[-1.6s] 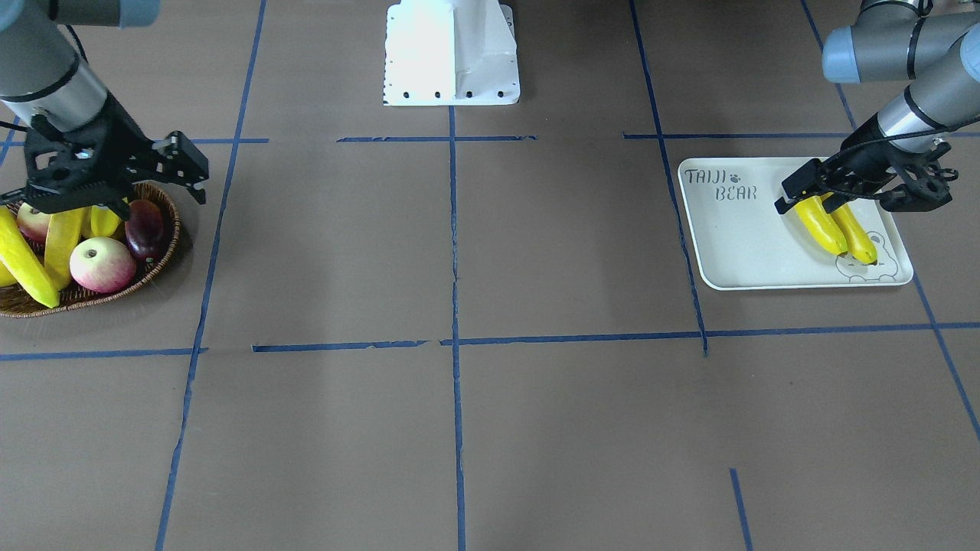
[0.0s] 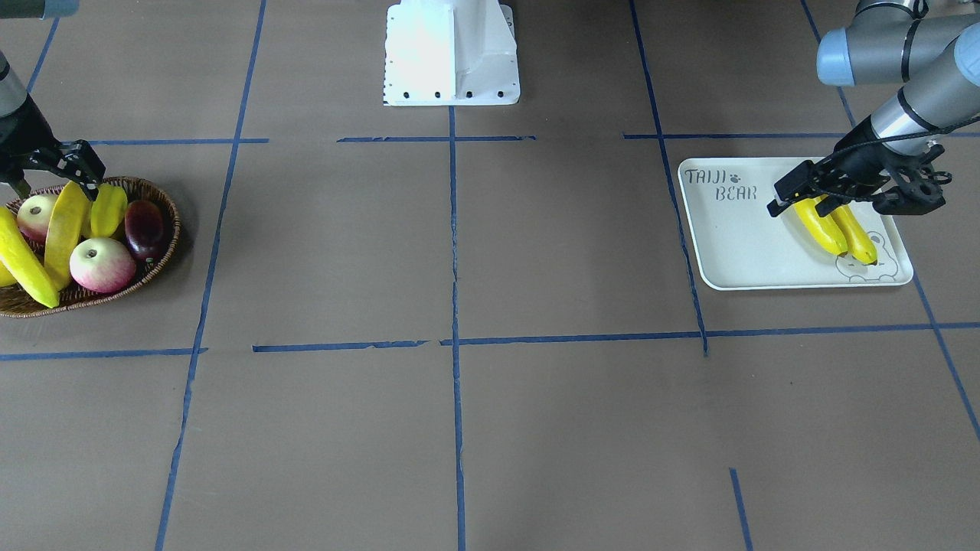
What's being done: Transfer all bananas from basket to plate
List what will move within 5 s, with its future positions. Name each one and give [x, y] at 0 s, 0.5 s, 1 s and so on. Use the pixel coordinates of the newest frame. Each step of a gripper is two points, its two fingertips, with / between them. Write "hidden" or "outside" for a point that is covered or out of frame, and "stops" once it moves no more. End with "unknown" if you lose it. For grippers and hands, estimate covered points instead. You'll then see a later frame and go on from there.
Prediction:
golden yellow banana: [66, 228] [66, 228] [64, 230] [61, 231] [64, 231] [77, 227] [124, 229] [246, 247] [344, 251] [417, 241] [456, 211]
robot's left gripper: [815, 214]/[770, 213] [815, 214]/[770, 213] [815, 214]/[770, 213] [815, 214]/[770, 213] [814, 214]/[770, 213] [813, 215]/[768, 214] [808, 216]/[764, 215] [783, 221]/[742, 224] [719, 211]/[682, 218] [647, 200]/[610, 213] [598, 211]/[559, 226]
robot's right gripper: [94, 197]/[31, 194] [98, 195]/[42, 193] [98, 197]/[56, 196] [91, 198]/[63, 198] [85, 193]/[56, 192] [63, 167]/[31, 166] [154, 190]/[124, 193] [280, 205]/[253, 206] [369, 212]/[346, 218] [438, 192]/[417, 200] [477, 160]/[457, 170]

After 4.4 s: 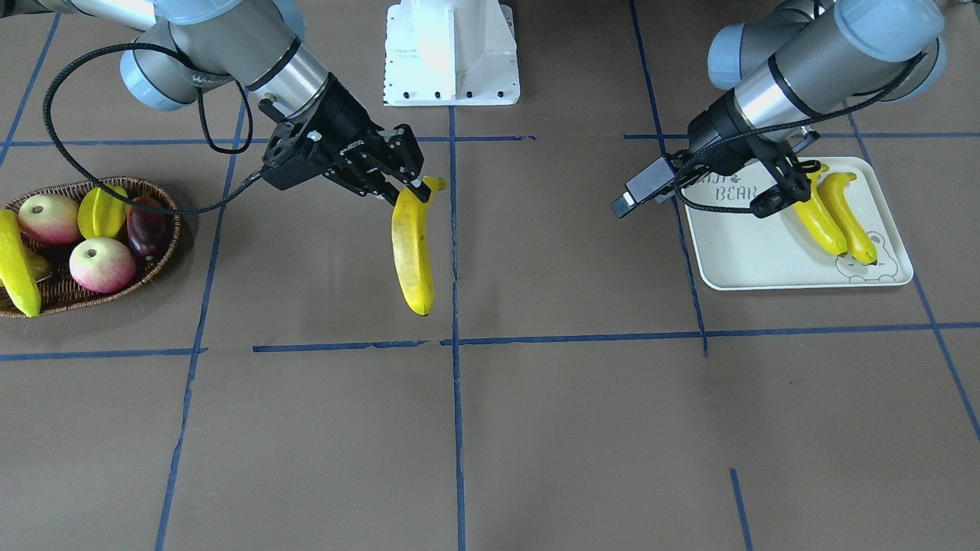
golden yellow banana: [410, 246] [449, 216] [477, 193] [482, 190] [486, 186] [488, 184] [488, 184] [489, 184] [491, 184] [529, 197] [580, 215]
robot's left gripper: [654, 200]/[618, 212] [608, 210]/[570, 224] [564, 210]/[523, 223] [538, 210]/[495, 222] [516, 210]/[473, 221] [506, 213]/[469, 222] [504, 214]/[471, 222] [496, 218]/[478, 222] [496, 218]/[479, 222] [511, 225]/[495, 230] [582, 250]/[568, 257]
robot's right gripper: [427, 199]/[405, 207] [472, 165]/[453, 175] [491, 144]/[472, 156] [494, 141]/[475, 152] [499, 138]/[480, 150] [502, 135]/[483, 147] [502, 134]/[483, 147] [502, 134]/[483, 146] [506, 128]/[474, 148] [494, 143]/[449, 165] [451, 184]/[400, 193]

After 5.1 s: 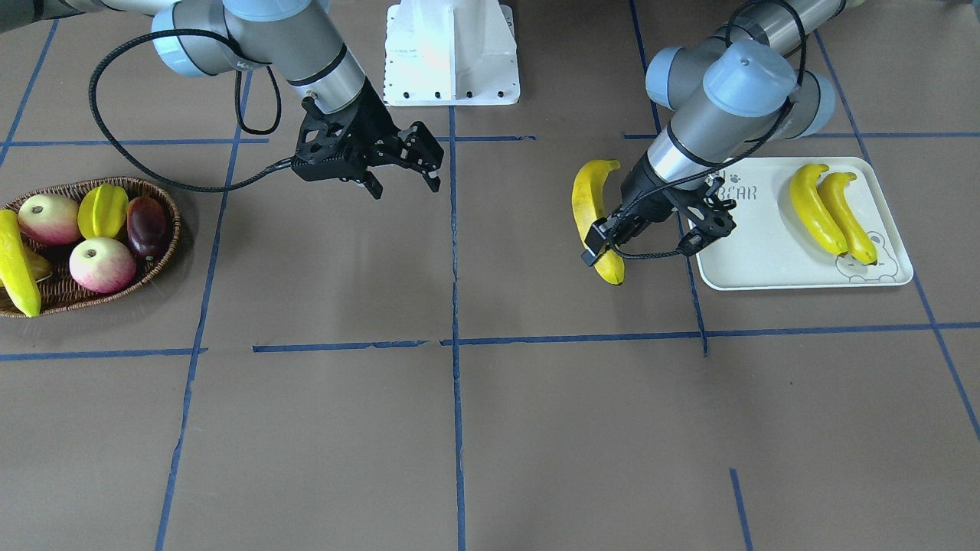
golden yellow banana: [593, 219] [667, 223] [736, 223] [783, 213] [794, 216] [803, 219] [795, 220] stops
robot's left gripper: [598, 254]/[584, 261] [671, 261]/[656, 268] [742, 254]/[725, 259] [791, 244]/[774, 249] [816, 247]/[801, 255] [820, 249]/[806, 258] [818, 245]/[804, 254] [815, 241]/[794, 253] [817, 234]/[786, 251] [820, 207]/[775, 222] [793, 185]/[740, 194]
robot's right gripper: [437, 188]/[384, 195] [374, 185]/[313, 187] [328, 185]/[262, 186] [326, 184]/[261, 185] [328, 179]/[262, 181] [328, 179]/[262, 181] [329, 179]/[263, 181] [330, 179]/[264, 181] [329, 179]/[263, 181] [313, 182]/[246, 184] [261, 189]/[189, 197]

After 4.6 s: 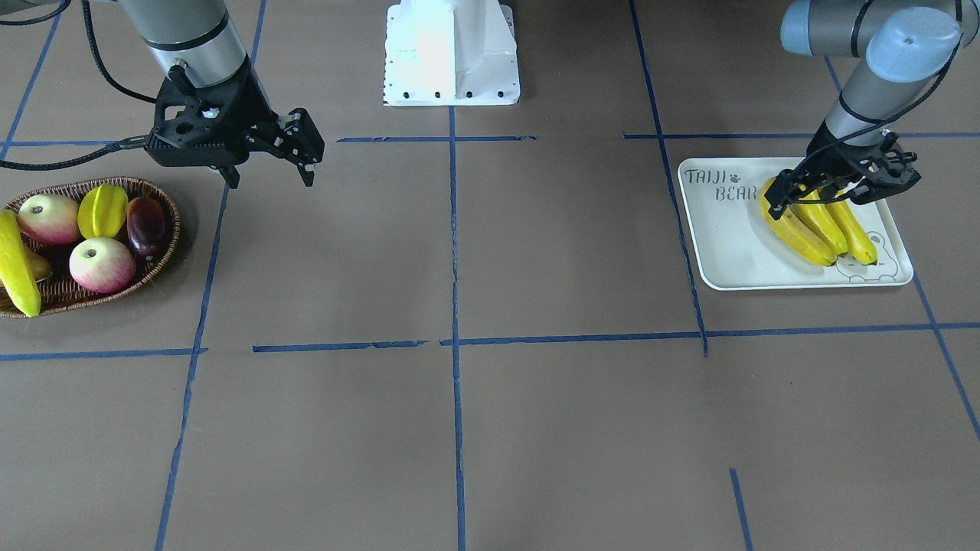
robot's left gripper: [820, 203]/[774, 218] [787, 185]/[733, 192] [752, 183]/[697, 186] stops
robot's right gripper: [310, 182]/[242, 184] [251, 191]/[179, 199] [112, 190]/[35, 207] [42, 191]/outside [7, 222]/outside [12, 233]/outside [27, 231]/outside [30, 235]/outside [24, 239]/outside [24, 239]/outside [18, 222]/outside

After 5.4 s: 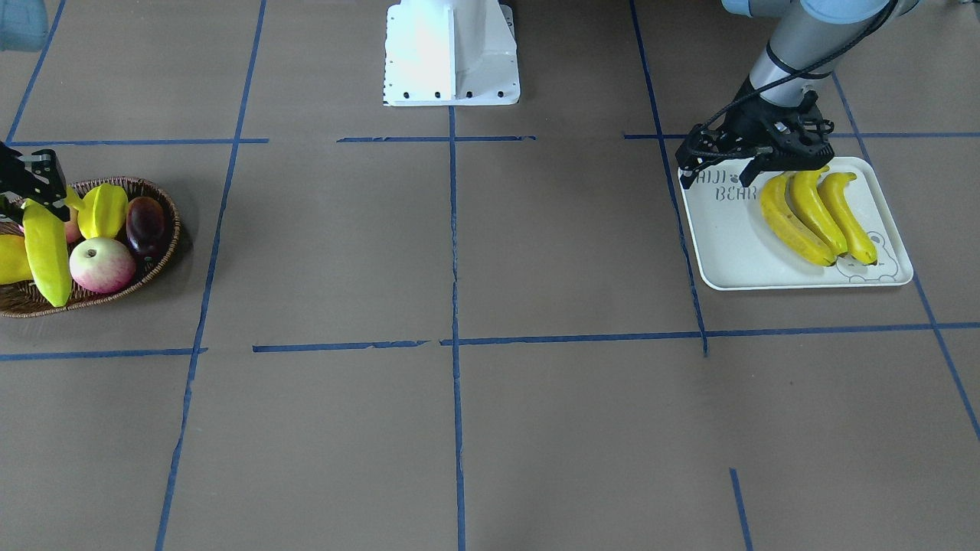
bright yellow banana: [46, 249] [164, 248] [264, 246] [353, 241] [398, 216] [443, 191] [467, 177] [478, 172] stops
robot's left gripper: [740, 184]/[685, 185] [719, 182]/[664, 183] [689, 179]/[635, 179] [652, 181]/[597, 175] [611, 201]/[563, 199] [567, 197]/[519, 195] [525, 188]/[476, 186] [511, 184]/[463, 183] [502, 186]/[460, 184] [496, 187]/[462, 186] [493, 186]/[461, 185]
robot's right gripper: [70, 217]/[40, 225] [188, 217]/[162, 224] [288, 225]/[266, 233] [374, 214]/[353, 223] [432, 182]/[413, 193] [471, 161]/[453, 171] [483, 150]/[465, 161] [492, 143]/[474, 155] stops

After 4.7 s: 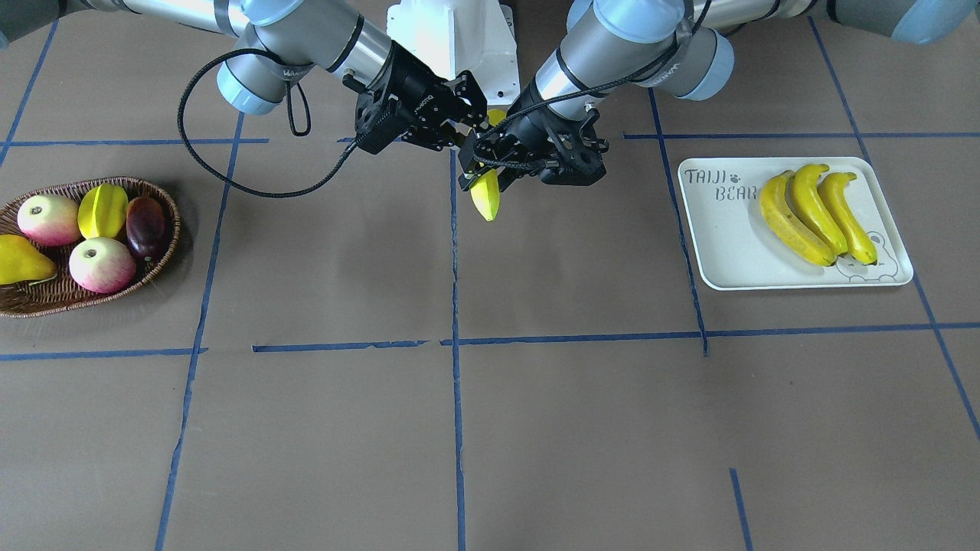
bright yellow banana: [484, 167] [484, 167] [484, 167] [484, 167] [485, 169] [490, 175] [533, 188] [602, 206] [672, 224] [715, 218] [738, 210]
robot's left gripper: [496, 187]/[462, 186] [493, 186]/[461, 184] [490, 186]/[462, 185] [487, 187]/[465, 186] [488, 188]/[467, 187] [491, 191]/[471, 190] [529, 219]/[510, 221] [614, 246]/[597, 254] [690, 253]/[673, 264] [742, 233]/[724, 245] [755, 231]/[741, 245]
robot's right gripper: [497, 139]/[480, 151] [498, 139]/[480, 151] [498, 139]/[480, 152] [498, 139]/[480, 152] [499, 138]/[477, 154] [501, 133]/[458, 161] [468, 181]/[421, 198] [420, 216]/[367, 223] [359, 231]/[300, 234] [316, 221]/[252, 226] [310, 221]/[247, 227]

